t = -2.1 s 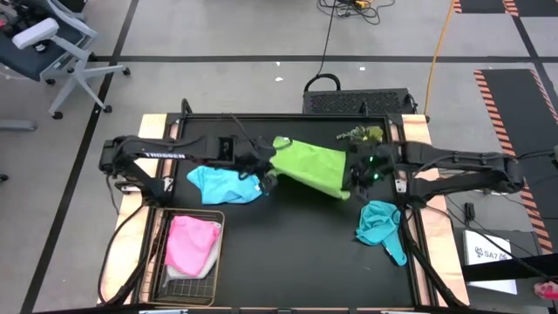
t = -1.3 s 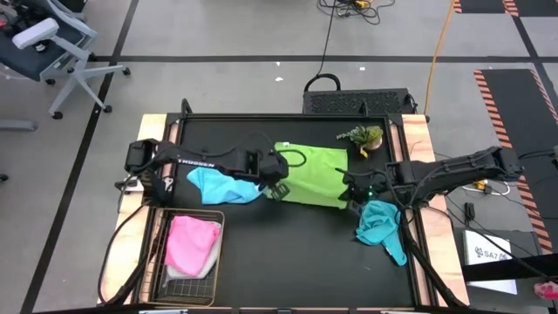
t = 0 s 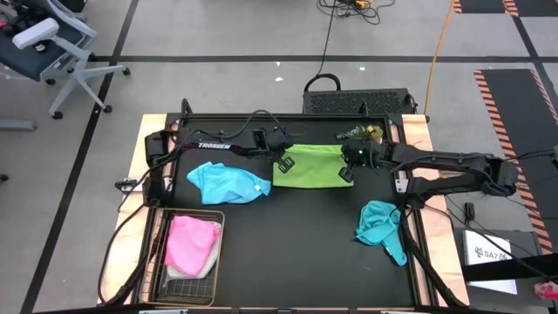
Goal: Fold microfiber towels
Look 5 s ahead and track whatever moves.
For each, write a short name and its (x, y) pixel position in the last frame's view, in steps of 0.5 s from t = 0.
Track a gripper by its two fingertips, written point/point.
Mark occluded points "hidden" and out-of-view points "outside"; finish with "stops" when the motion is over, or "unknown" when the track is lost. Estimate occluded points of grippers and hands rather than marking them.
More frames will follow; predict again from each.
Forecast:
green microfiber towel: (311, 166) (311, 164) (311, 164) (311, 164) (311, 164) (311, 164) (311, 164) (311, 164) (309, 172) (306, 182) (304, 190)
robot's left gripper: (281, 150)/(281, 150) (277, 137)/(282, 141) (288, 169)/(290, 173) (287, 171)/(287, 171) (287, 172)/(287, 173) (287, 172)/(287, 173) (287, 172)/(287, 172) (286, 172)/(286, 172) (285, 175)/(285, 175) (281, 187)/(281, 187) (273, 209)/(273, 209)
robot's right gripper: (340, 155)/(340, 155) (342, 151)/(345, 146) (335, 163)/(337, 160) (333, 164)/(333, 164) (343, 144)/(343, 144) (340, 152)/(340, 152) (338, 148)/(338, 148) (335, 147)/(335, 147) (336, 174)/(336, 174) (338, 183)/(338, 183) (340, 209)/(340, 209)

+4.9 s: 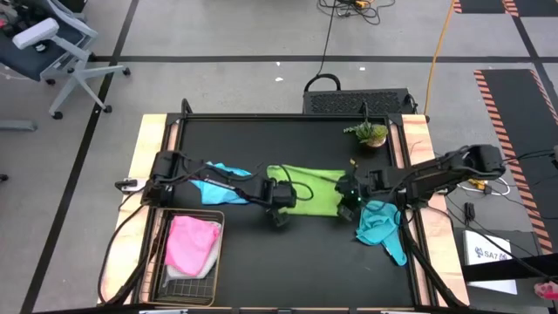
robot's left gripper: (274, 206)/(274, 206) (275, 197)/(275, 198) (292, 194)/(292, 194) (290, 198)/(290, 198) (293, 198)/(293, 198) (293, 198)/(293, 198) (292, 199)/(292, 199) (284, 194)/(284, 194) (277, 195)/(277, 195) (277, 195)/(277, 195) (278, 203)/(278, 203)
robot's right gripper: (339, 207)/(339, 207) (337, 193)/(337, 193) (327, 184)/(327, 184) (325, 187)/(325, 187) (323, 184)/(323, 184) (325, 182)/(325, 182) (330, 162)/(330, 162) (326, 177)/(326, 177) (331, 209)/(331, 209) (338, 216)/(338, 216) (343, 209)/(343, 209)

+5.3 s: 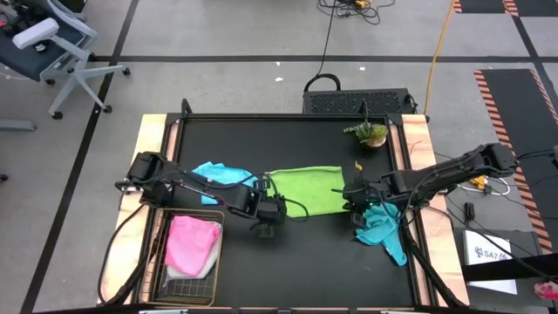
green microfiber towel: (306, 191) (306, 191) (306, 191) (306, 191) (306, 191) (306, 192) (306, 193) (305, 194) (309, 193) (315, 192) (318, 191)
robot's left gripper: (274, 208)/(274, 208) (272, 219)/(272, 219) (274, 212)/(274, 216) (272, 217)/(272, 221) (267, 220)/(267, 224) (271, 219)/(271, 224) (268, 216)/(268, 223) (268, 217)/(268, 222) (276, 211)/(276, 212) (282, 196)/(282, 196) (293, 187)/(293, 187)
robot's right gripper: (342, 209)/(342, 209) (342, 208)/(342, 208) (334, 190)/(334, 190) (333, 178)/(333, 178) (330, 180)/(330, 180) (330, 181)/(330, 181) (330, 182)/(330, 182) (329, 181)/(329, 181) (332, 180)/(332, 180) (327, 171)/(327, 171) (343, 152)/(343, 152)

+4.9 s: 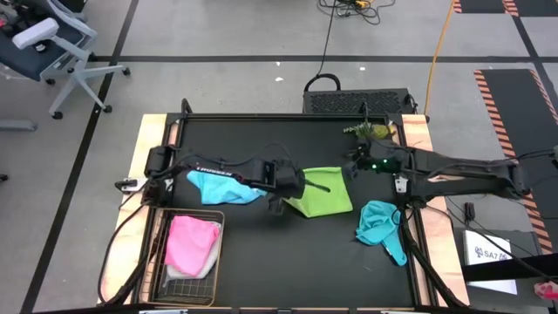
green microfiber towel: (318, 191) (316, 191) (311, 194) (305, 197) (303, 199) (302, 201) (304, 196) (308, 190) (311, 183) (319, 195) (322, 200)
robot's left gripper: (293, 190)/(293, 190) (286, 192)/(286, 192) (275, 213)/(275, 213) (269, 227)/(269, 227) (270, 231)/(270, 234) (273, 207)/(274, 210) (274, 199)/(275, 201) (274, 173)/(276, 176) (271, 159)/(272, 161) (277, 159)/(278, 162) (296, 159)/(297, 162)
robot's right gripper: (341, 153)/(341, 153) (333, 171)/(333, 171) (329, 177)/(329, 177) (334, 189)/(334, 189) (335, 198)/(335, 198) (330, 212)/(330, 212) (336, 180)/(336, 180) (313, 191)/(313, 191) (303, 213)/(303, 213) (337, 230)/(337, 230) (337, 182)/(337, 182)

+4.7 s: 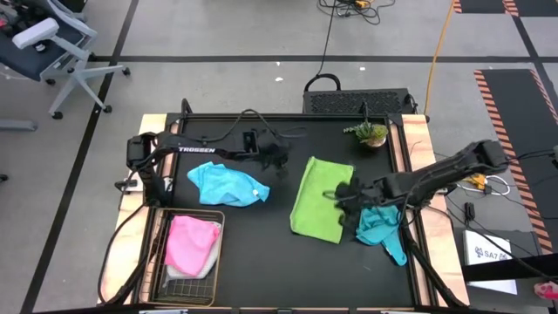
green microfiber towel: (322, 200) (322, 200) (313, 203) stops
robot's left gripper: (288, 154)/(290, 156) (296, 160)/(297, 163) (289, 166)/(291, 168) (281, 168)/(283, 170) (287, 167)/(290, 169) (284, 165)/(291, 170) (282, 165)/(290, 169) (282, 165)/(290, 170) (285, 167)/(293, 172) (290, 169)/(290, 169) (291, 164)/(291, 164)
robot's right gripper: (334, 208)/(334, 208) (340, 182)/(340, 182) (319, 186)/(319, 186) (321, 173)/(321, 173) (326, 168)/(329, 163) (326, 167)/(332, 161) (324, 169)/(330, 163) (321, 170)/(326, 164) (321, 170)/(326, 165) (324, 167)/(324, 166) (323, 163)/(323, 163)

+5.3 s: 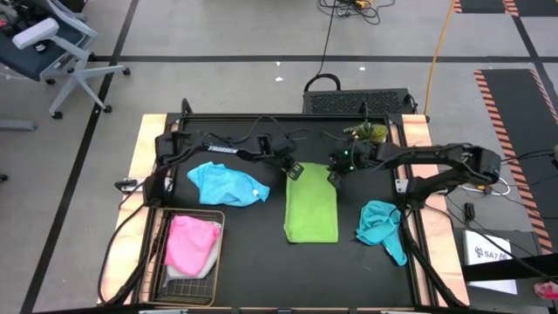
green microfiber towel: (311, 202) (311, 209) (310, 217) (311, 227) (312, 234) (312, 236) (309, 223) (302, 203) (305, 184) (306, 180) (306, 185)
robot's left gripper: (294, 164)/(294, 164) (292, 166)/(292, 166) (290, 192)/(290, 192) (291, 210)/(291, 210) (291, 226)/(291, 226) (297, 224)/(297, 224) (295, 204)/(295, 204) (290, 166)/(290, 166) (289, 142)/(289, 142) (289, 141)/(289, 141) (291, 166)/(291, 166)
robot's right gripper: (326, 169)/(326, 169) (324, 184)/(324, 184) (329, 208)/(329, 208) (332, 230)/(332, 230) (335, 247)/(335, 247) (334, 238)/(334, 238) (325, 208)/(325, 208) (325, 173)/(325, 173) (324, 146)/(324, 146) (324, 162)/(324, 162) (329, 179)/(329, 179)

